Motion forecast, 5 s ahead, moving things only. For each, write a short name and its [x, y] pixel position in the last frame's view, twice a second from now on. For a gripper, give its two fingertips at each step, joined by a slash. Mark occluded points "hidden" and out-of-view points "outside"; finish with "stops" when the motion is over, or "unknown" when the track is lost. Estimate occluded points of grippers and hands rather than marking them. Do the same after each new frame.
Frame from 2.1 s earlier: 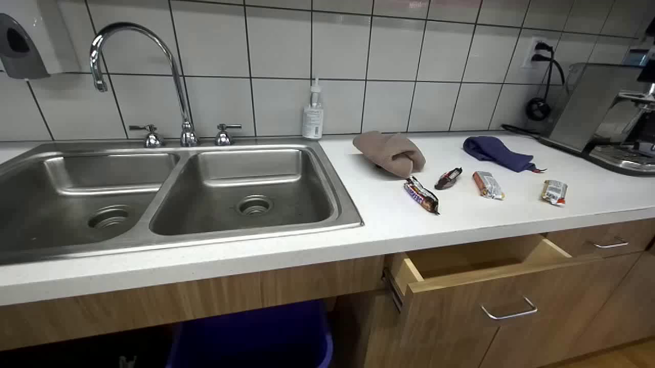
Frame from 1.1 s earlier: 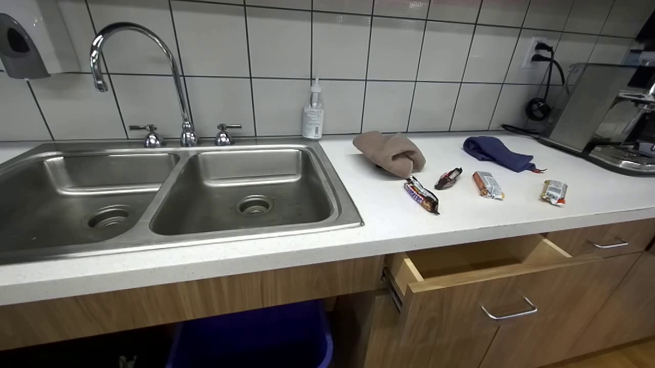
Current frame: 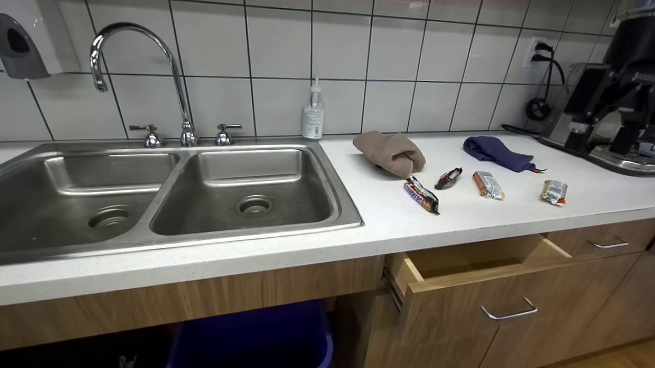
gripper: [614, 153]/[575, 151] [589, 170]/[552, 172] [576, 190]/[539, 194] [563, 205]/[526, 209] [554, 221]/[517, 227] [551, 236]/[514, 244] [542, 242]/[506, 250] [527, 245]/[493, 253] [517, 249]/[484, 256] [517, 259]/[483, 266] [520, 264]/[486, 272]

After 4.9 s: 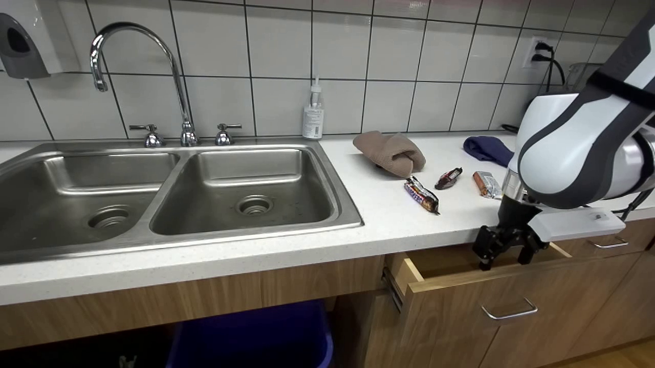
wooden drawer: [481, 282] [482, 283] [487, 288] [492, 293] [503, 302] [515, 309] stops
gripper: [520, 264]/[486, 272] [521, 266]/[487, 275] [525, 275]/[491, 284] [531, 285]/[496, 294] [547, 304]/[510, 315] [574, 330]/[533, 341] [572, 328]/[528, 335] [551, 287]/[507, 289] [544, 256]/[499, 256] [550, 234]/[504, 230] [560, 220]/[513, 215]

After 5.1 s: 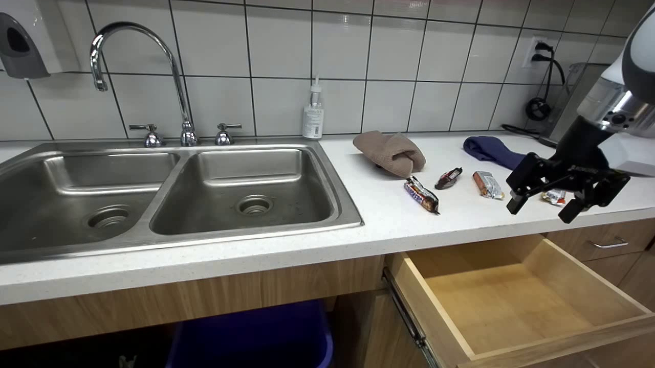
gripper: [560, 218]/[513, 212] [550, 194]/[505, 187] [530, 178]/[488, 171] [520, 174]/[481, 167] [517, 175]/[479, 168] [509, 179]/[472, 172] [508, 183]/[472, 176] [507, 185]/[472, 178] [501, 187]/[474, 182] [494, 188]/[479, 185] [493, 188]/[477, 185]

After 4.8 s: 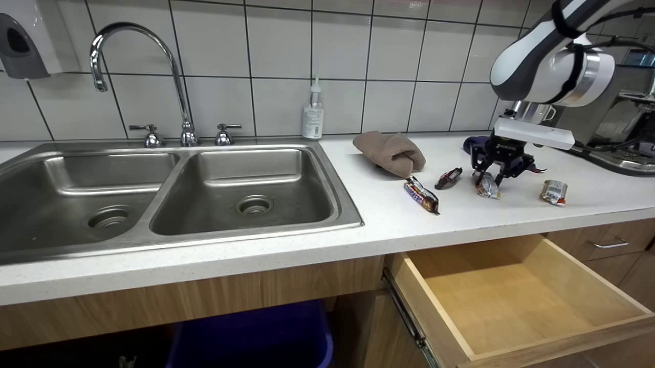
orange and silver snack bar: [486, 185] [494, 192] [502, 200] [513, 209] [537, 230] [557, 250] [566, 262] [568, 266] [569, 272] [565, 282] [551, 301]
gripper: [494, 188]/[478, 185] [493, 189]/[477, 186] [503, 197]/[486, 194] [522, 213]/[503, 209] [547, 234]/[526, 230] [570, 256]/[546, 252] [577, 264]/[553, 259] [578, 269]/[554, 264] [581, 276]/[557, 271] [581, 280]/[555, 274] [594, 275]/[541, 262]

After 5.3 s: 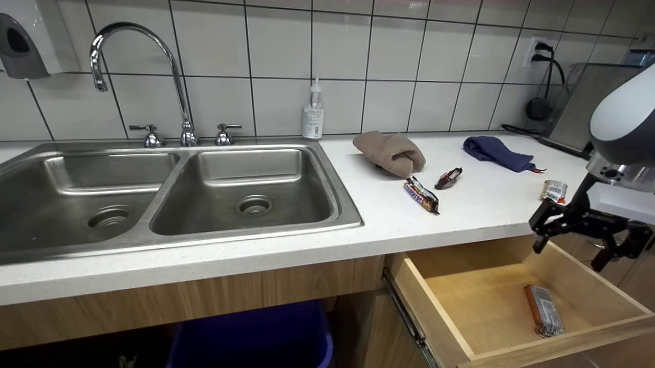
gripper: [592, 267]/[539, 253] [594, 249]/[540, 231] [596, 226]/[543, 208] [596, 202]/[546, 185] [595, 189]/[547, 174] [594, 186]/[548, 173] [594, 189]/[550, 177] [590, 194]/[546, 182] [582, 193]/[539, 182] [578, 194]/[536, 184] [566, 196]/[540, 190]

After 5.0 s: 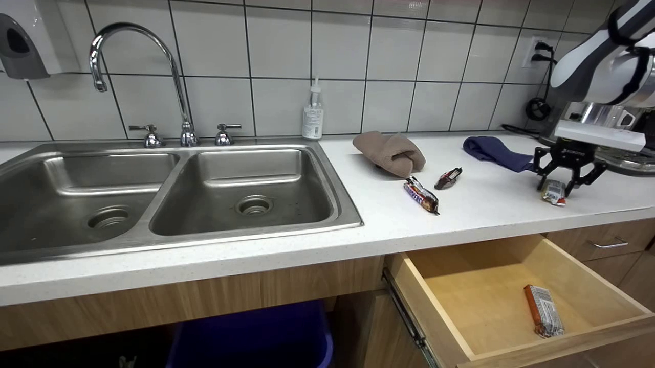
yellow and white snack bar: [554, 192] [553, 191] [553, 190] [559, 195] [565, 201] [576, 214] [591, 232] [597, 250] [586, 254] [574, 257] [565, 259]
gripper: [566, 196]/[540, 190] [561, 195]/[543, 190] [561, 193]/[543, 188] [564, 194]/[545, 190] [573, 204]/[553, 199] [584, 216]/[562, 212] [596, 233]/[573, 228] [600, 250]/[576, 246] [590, 253]/[566, 249] [576, 254]/[554, 251] [566, 257]/[544, 255]

